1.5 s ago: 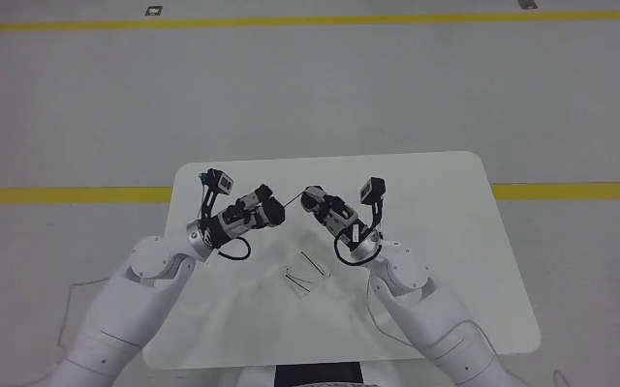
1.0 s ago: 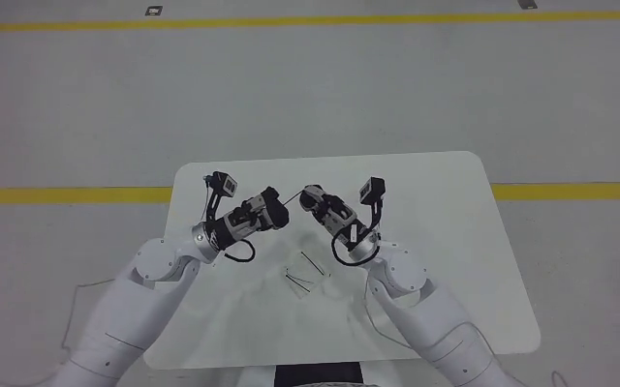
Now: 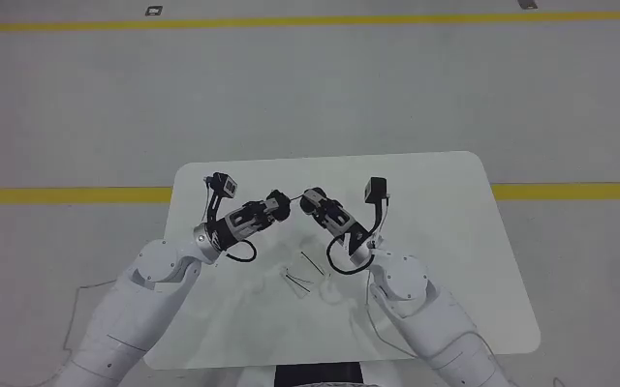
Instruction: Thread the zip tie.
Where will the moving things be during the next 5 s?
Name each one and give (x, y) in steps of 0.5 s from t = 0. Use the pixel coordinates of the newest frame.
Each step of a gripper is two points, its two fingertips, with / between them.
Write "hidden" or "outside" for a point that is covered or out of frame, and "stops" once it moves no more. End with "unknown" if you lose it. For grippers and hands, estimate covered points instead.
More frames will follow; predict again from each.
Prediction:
black zip tie: (295, 198) (292, 200) (289, 201) (287, 202) (288, 201) (287, 202) (286, 203) (285, 202) (281, 203) (277, 204) (271, 204)
robot's right gripper: (305, 190)/(305, 190) (301, 192)/(301, 192) (298, 194)/(298, 195) (294, 196)/(294, 196) (298, 194)/(298, 194) (301, 192)/(301, 193) (301, 192)/(301, 193) (299, 193)/(299, 193) (299, 193)/(299, 193) (314, 180)/(314, 198) (315, 191)/(316, 212)

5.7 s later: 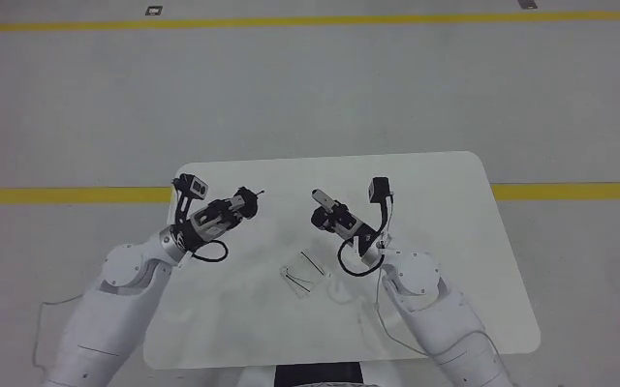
black zip tie: (247, 199) (210, 204) stops
robot's left gripper: (256, 195)/(255, 195) (217, 199)/(217, 199) stops
robot's right gripper: (315, 191)/(316, 211) (314, 191)/(316, 211) (274, 263)/(307, 244) (269, 266)/(304, 242) (264, 285)/(305, 252) (272, 294)/(309, 251) (275, 299)/(310, 255) (275, 302)/(309, 258) (279, 295)/(309, 254) (290, 280)/(300, 266) (293, 282)/(302, 270)

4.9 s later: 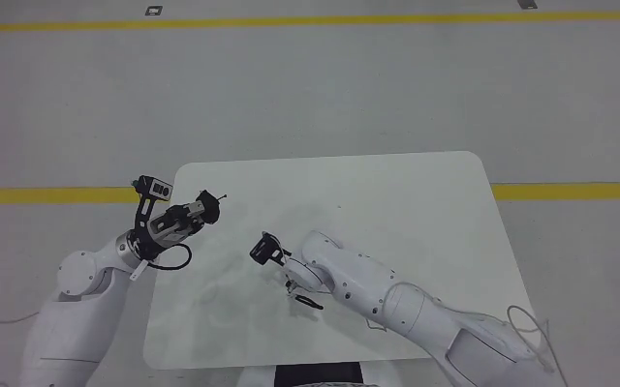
black zip tie: hidden hidden hidden hidden hidden (291, 263) (285, 253) (290, 204) (293, 179) (298, 171) (297, 169)
robot's right gripper: (293, 282)/(302, 270) (293, 282)/(301, 271) (297, 278)/(299, 276) (300, 277)/(300, 277) (295, 273)/(296, 273) (287, 262)/(287, 262) (280, 259)/(280, 258) (289, 194)/(290, 194) (292, 172)/(292, 172) (307, 155)/(307, 155) (296, 162)/(297, 162)

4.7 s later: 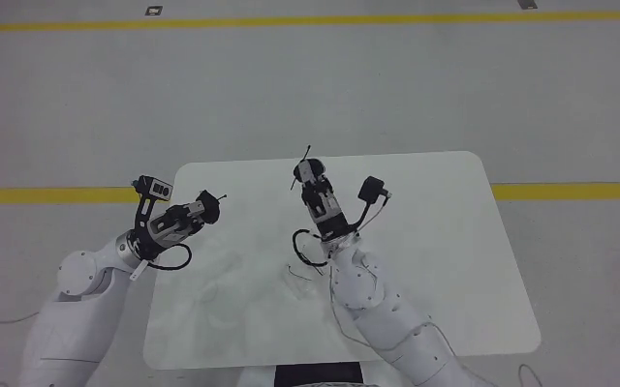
black zip tie: (210, 204) (210, 204) (234, 202) (242, 203) stops
black zip tie: (300, 167) (294, 170) (267, 177) (263, 176) (260, 176) (258, 176) (258, 175) (257, 174) (257, 176) (258, 178) (257, 181)
robot's left gripper: (218, 199)/(217, 199) (218, 199)/(217, 199) (242, 195)/(242, 195) (250, 195)/(250, 195) stops
robot's right gripper: (302, 159)/(302, 159) (296, 162)/(297, 162) (267, 169)/(267, 168) (264, 169)/(265, 169) (254, 173)/(255, 173) (257, 168)/(258, 168) (255, 168)/(255, 168) (255, 167)/(256, 166) (255, 168)/(255, 168) stops

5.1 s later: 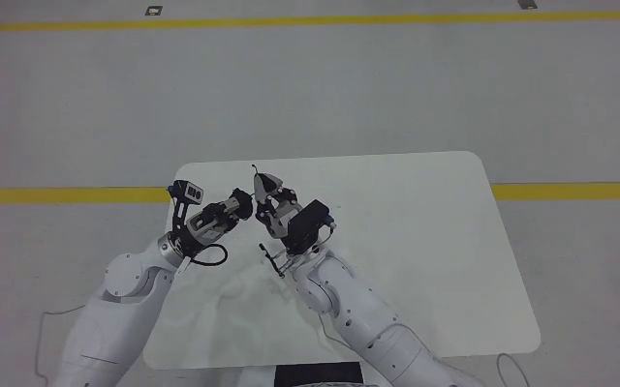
black zip tie: (242, 202) (242, 203) (242, 203) (242, 203) (242, 204) (242, 204) (242, 203) (238, 199) (228, 193) (224, 193) (220, 189)
black zip tie: (257, 182) (255, 183) (254, 185) (254, 184) (256, 183) (258, 185) (260, 184) (255, 179) (242, 168) (234, 164) (229, 160)
robot's left gripper: (250, 195)/(250, 195) (250, 195)/(250, 195) (250, 195)/(250, 195) (250, 195)/(250, 195) (250, 195)/(250, 195) (250, 195)/(250, 195) (250, 195)/(250, 195) (249, 191)/(249, 191) (232, 187)/(232, 187) (230, 186)/(229, 186) (226, 184)/(225, 184)
robot's right gripper: (255, 174)/(256, 173) (252, 179)/(253, 179) (251, 177)/(252, 176) (251, 179)/(251, 179) (255, 175)/(255, 174) (257, 176)/(258, 175) (239, 195)/(286, 165) (253, 201)/(312, 166) (264, 197)/(324, 163) (254, 202)/(311, 162) (246, 212)/(298, 167)

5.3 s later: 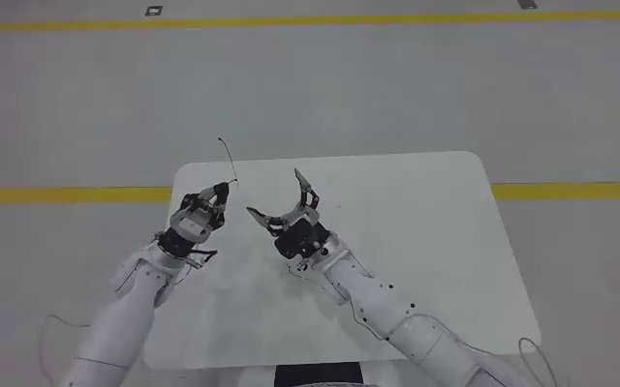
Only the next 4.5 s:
black zip tie: (232, 160) (230, 162) (230, 162) (230, 162) (230, 162) (230, 162) (230, 162) (226, 162) (220, 165) (225, 172)
robot's right gripper: (246, 212)/(298, 166) (243, 212)/(298, 166) (235, 209)/(282, 165) (241, 193)/(267, 168) (238, 190)/(260, 169) (235, 191)/(252, 174) (235, 188)/(244, 178) (233, 185)/(242, 177) (239, 180)/(239, 180) (247, 178)/(247, 177)

